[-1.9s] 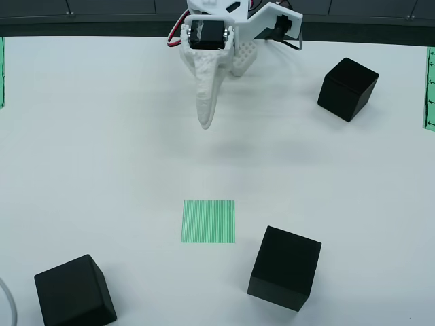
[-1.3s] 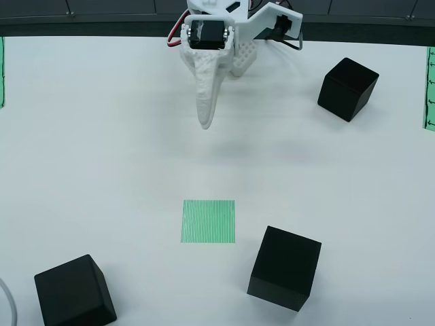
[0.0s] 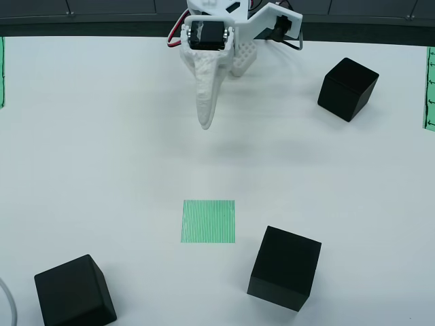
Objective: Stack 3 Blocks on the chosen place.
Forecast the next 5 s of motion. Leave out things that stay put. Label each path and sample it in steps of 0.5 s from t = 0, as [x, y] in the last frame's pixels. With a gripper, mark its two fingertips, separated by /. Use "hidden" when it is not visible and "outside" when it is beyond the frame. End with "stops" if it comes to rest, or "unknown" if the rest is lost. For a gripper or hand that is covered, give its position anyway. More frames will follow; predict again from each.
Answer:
black cube: [348, 89] [348, 89] [348, 89] [348, 89] [348, 89] [348, 89] [348, 89] [348, 89] [347, 92] [345, 104] [310, 124]
white robot gripper: [207, 123]/[205, 128] [205, 107]/[203, 111] [293, 69]/[299, 67] [336, 62]/[346, 59] [343, 73]/[355, 72] [326, 78]/[341, 72] [325, 80]/[359, 59] [328, 89]/[368, 61] [328, 98]/[365, 73] [324, 110]/[366, 91] [287, 119]/[341, 122]

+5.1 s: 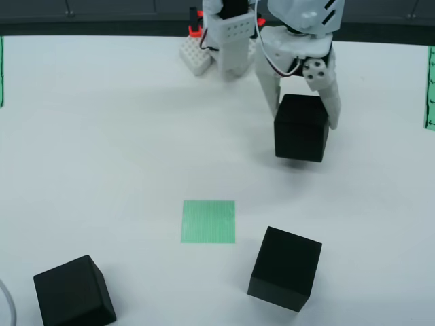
black cube: [301, 128] [224, 158] [205, 192] [203, 204] stops
white robot gripper: [278, 120]/[334, 128] [215, 138]/[241, 175] [207, 169]/[209, 217] [205, 182]/[205, 230] [205, 186]/[206, 236] [205, 185]/[206, 238] [218, 172]/[223, 214] [258, 199]/[259, 242] [273, 225]/[265, 277] [272, 234]/[256, 292] [272, 236]/[256, 293]

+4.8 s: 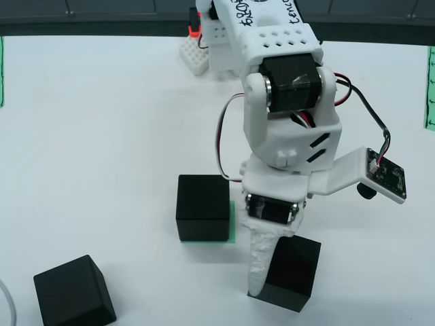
black cube: [284, 268] [286, 269] [285, 272] [280, 264] [291, 228] [268, 182] [227, 169] [200, 173] [201, 175] stops
white robot gripper: [272, 236]/[254, 295] [273, 236]/[258, 290] [271, 236]/[257, 289] [265, 225]/[252, 279] [271, 189]/[264, 235] [247, 147]/[243, 186] [210, 139]/[203, 176] [185, 146]/[175, 184] [185, 150]/[176, 189] [186, 151]/[177, 191] [186, 151]/[178, 194]

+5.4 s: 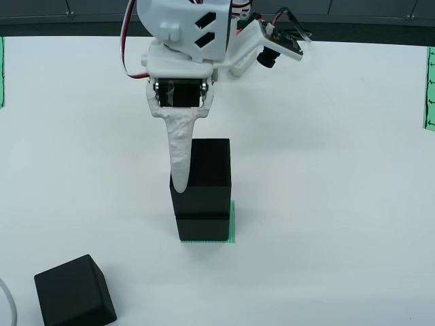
white robot gripper: [187, 149]/[180, 192] [150, 105]/[162, 137] [84, 128]/[83, 167] [18, 151]/[4, 198] [29, 182]/[15, 234] [39, 212]/[26, 270] [49, 242]/[37, 306] [58, 256]/[50, 314] [60, 266]/[58, 325] [56, 270]/[60, 322] [52, 273]/[62, 319]

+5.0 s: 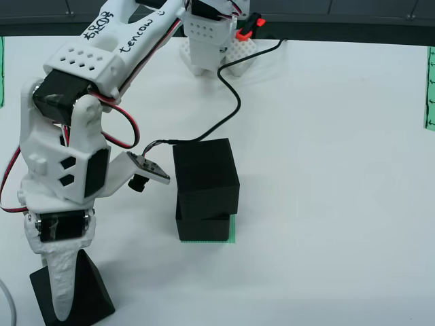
black cube: [71, 291] [69, 293] [68, 294] [68, 294] [68, 295] [65, 294] [59, 291] [46, 265] [31, 234] [16, 202] [118, 145]
white robot gripper: [52, 273]/[62, 319] [40, 273]/[50, 314] [42, 272]/[54, 317] [46, 272]/[63, 323] [52, 273]/[72, 325] [50, 270]/[71, 320] [42, 266]/[65, 314] [29, 233]/[50, 282] [15, 194]/[34, 243] [0, 155]/[18, 205] [86, 106]/[164, 130]

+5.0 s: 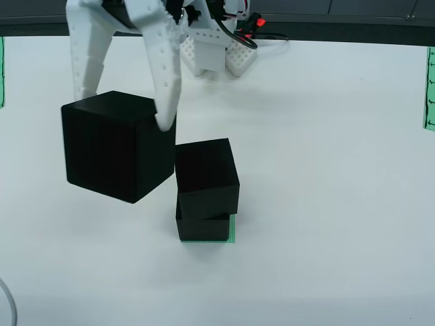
black cube: [118, 145] [157, 120] [175, 125] [193, 130] [202, 134] [202, 141] [200, 147] [197, 147] [197, 147] [181, 155] [181, 155]
white robot gripper: [86, 106]/[164, 130] [122, 79]/[211, 98] [140, 94]/[225, 108] [158, 108]/[240, 117] [168, 116]/[247, 123] [169, 125]/[245, 132] [167, 130]/[246, 138] [164, 126]/[258, 132] [160, 117]/[241, 124] [174, 82]/[229, 82] [188, 52]/[209, 48]

